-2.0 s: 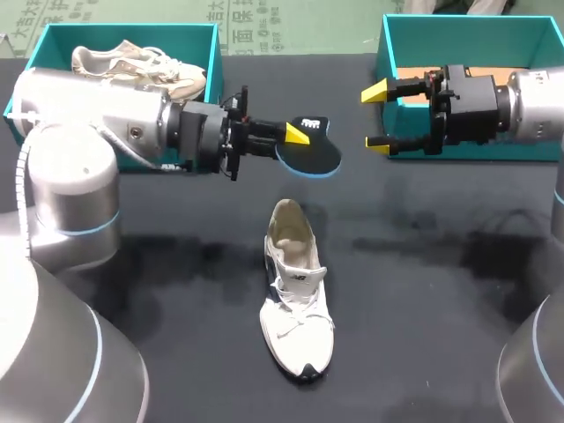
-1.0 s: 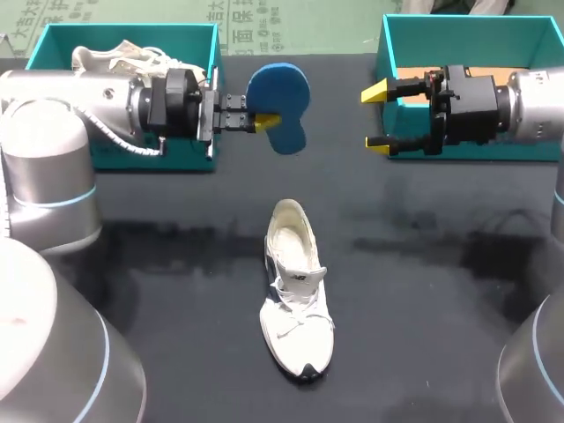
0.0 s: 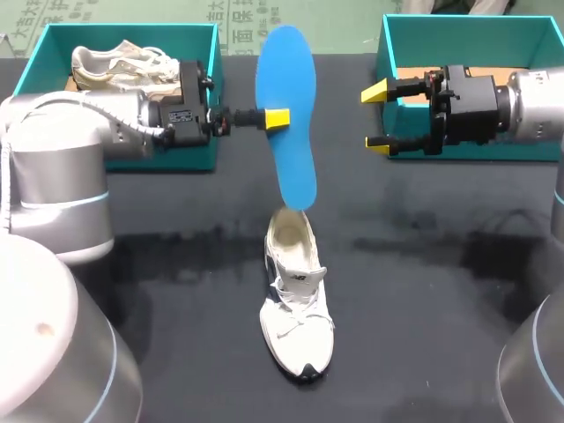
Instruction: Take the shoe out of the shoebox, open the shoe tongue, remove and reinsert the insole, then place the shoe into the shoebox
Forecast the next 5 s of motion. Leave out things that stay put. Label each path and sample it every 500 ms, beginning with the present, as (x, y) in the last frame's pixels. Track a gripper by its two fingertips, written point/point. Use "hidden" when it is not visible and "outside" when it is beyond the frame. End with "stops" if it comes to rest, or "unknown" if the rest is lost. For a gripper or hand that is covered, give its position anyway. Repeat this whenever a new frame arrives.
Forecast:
black and blue insole: (288, 113) (289, 132) (291, 150) (294, 157) stops
robot's left gripper: (290, 112)/(290, 112) (288, 114)/(288, 113) (287, 131)/(287, 129) (293, 139)/(294, 137) stops
robot's right gripper: (362, 95)/(366, 136) (362, 95)/(366, 136) (362, 95)/(366, 136) (362, 98)/(367, 138) (354, 94)/(375, 130) (320, 73)/(360, 106) (281, 69)/(336, 91) (264, 82)/(326, 88) (262, 87)/(323, 89) (295, 80)/(355, 93) (311, 84)/(363, 110)

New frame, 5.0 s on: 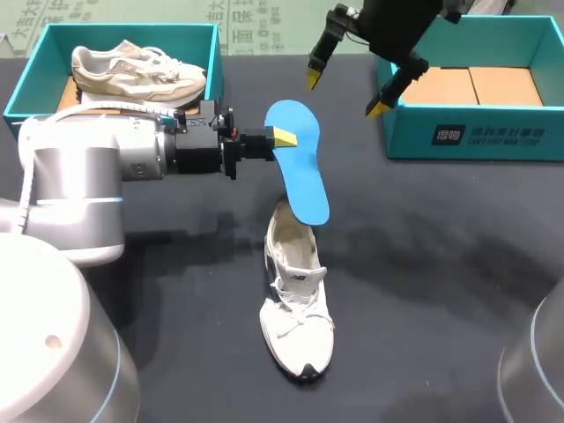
black and blue insole: (297, 160) (297, 160) (297, 160) (297, 160) (290, 143) (279, 119) (269, 97) (264, 96) (256, 114) (253, 129) (260, 141)
robot's left gripper: (297, 140)/(297, 138) (297, 140)/(298, 138) (297, 140)/(298, 138) (297, 140)/(298, 138) (292, 125)/(292, 123) (273, 106)/(273, 106) (272, 100)/(271, 101) (263, 103)/(263, 105) (265, 121)/(264, 124) (250, 127)/(250, 131) (262, 140)/(262, 142)
robot's right gripper: (311, 84)/(363, 110) (318, 101)/(359, 134) (329, 107)/(357, 146) (336, 105)/(354, 146) stops

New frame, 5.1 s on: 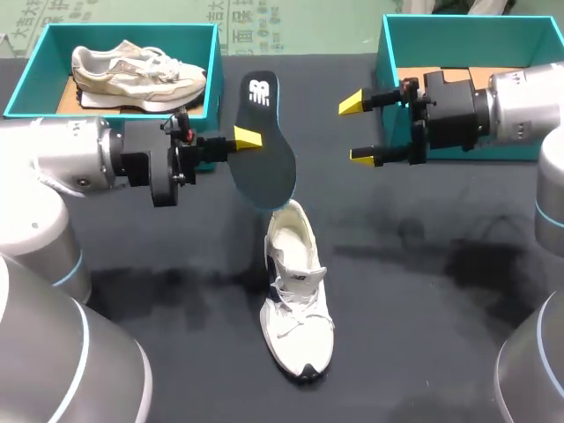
black and blue insole: (262, 144) (265, 143) (270, 142) (278, 140) (288, 137) (293, 137) (294, 138) (293, 140) (301, 138) (311, 139) (326, 136)
robot's left gripper: (262, 140)/(262, 143) (264, 142)/(264, 145) (270, 138)/(270, 141) (277, 137)/(277, 139) (289, 132)/(289, 134) (293, 132)/(293, 134) (294, 133)/(293, 135) (293, 135)/(293, 137) (278, 133)/(271, 156) (271, 138)/(253, 171) (249, 133)/(229, 179)
robot's right gripper: (340, 107)/(350, 149) (337, 110)/(348, 150) (323, 124)/(334, 158) (310, 125)/(320, 159) (297, 133)/(301, 159) (290, 142)/(292, 157) (288, 144)/(289, 154) (289, 150)/(289, 154) (297, 148)/(297, 151) (303, 150)/(304, 153) (326, 151)/(326, 153)

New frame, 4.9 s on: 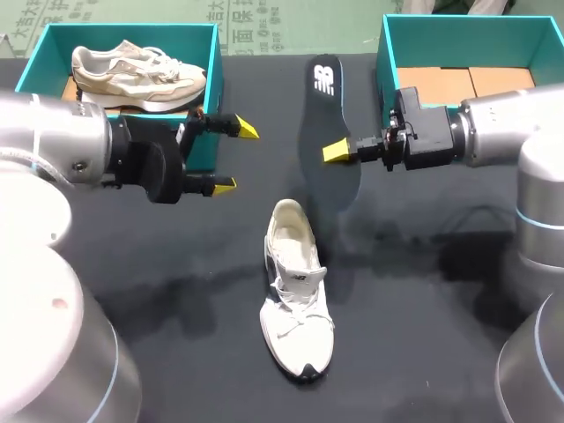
black and blue insole: (328, 137) (321, 135) (312, 139) (306, 145) (302, 147) (299, 153) (297, 159) (293, 163) (293, 161) stops
robot's left gripper: (254, 134)/(235, 178) (243, 141)/(222, 193) (231, 146)/(216, 196) (231, 177)/(220, 215) (235, 188)/(221, 225) (241, 209)/(228, 247) (244, 207)/(239, 246) (254, 216)/(247, 254) (264, 223)/(259, 261) (266, 221)/(262, 261) (260, 220)/(258, 260)
robot's right gripper: (324, 152)/(325, 154) (320, 152)/(320, 154) (307, 158)/(307, 159) (301, 168)/(302, 168) (298, 169)/(298, 169) (293, 178)/(293, 178) (289, 181)/(289, 181) (288, 187)/(288, 186) stops

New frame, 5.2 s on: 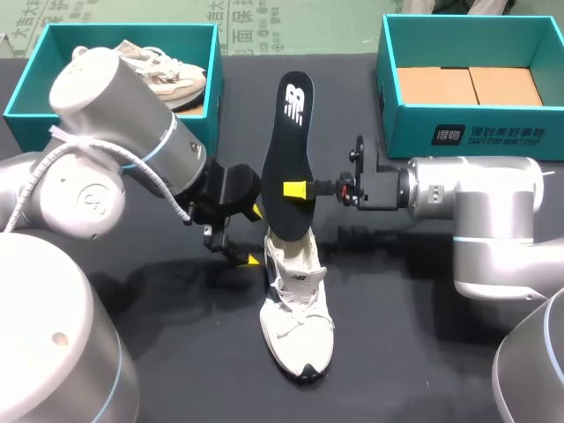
black and blue insole: (289, 160) (294, 160) (296, 162) (295, 171) (293, 185) (292, 198) (292, 208) (290, 211) (287, 210) (285, 208) (285, 204)
robot's right gripper: (284, 185)/(284, 184) (289, 182)/(289, 181) (290, 187)/(290, 186) (286, 196)/(287, 194) (286, 211)/(287, 210) (287, 224)/(288, 223) (285, 237)/(285, 236) (285, 239)/(285, 238) (284, 238)/(284, 238) (282, 237)/(282, 235) (280, 228)/(280, 225)

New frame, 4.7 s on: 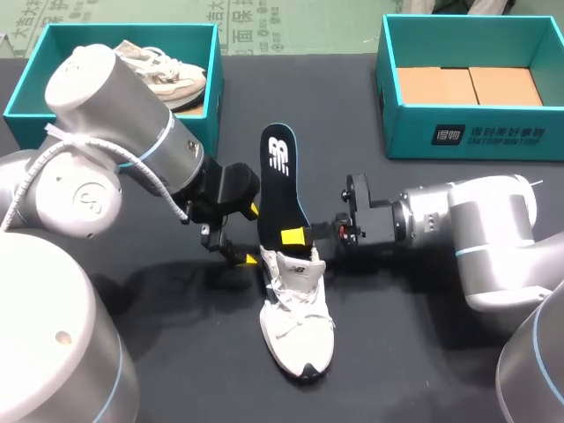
black and blue insole: (284, 208) (285, 202) (288, 212) (290, 223) (290, 223) (290, 223) (292, 224) (293, 235) (292, 247) stops
robot's right gripper: (282, 235)/(282, 232) (277, 223)/(277, 220) (281, 216)/(281, 215) (281, 233)/(281, 233) (278, 238)/(278, 238) (275, 228)/(276, 227) (279, 214)/(280, 213) (283, 221)/(284, 221) (281, 240)/(281, 240) (275, 230)/(277, 230) (280, 216)/(281, 216)

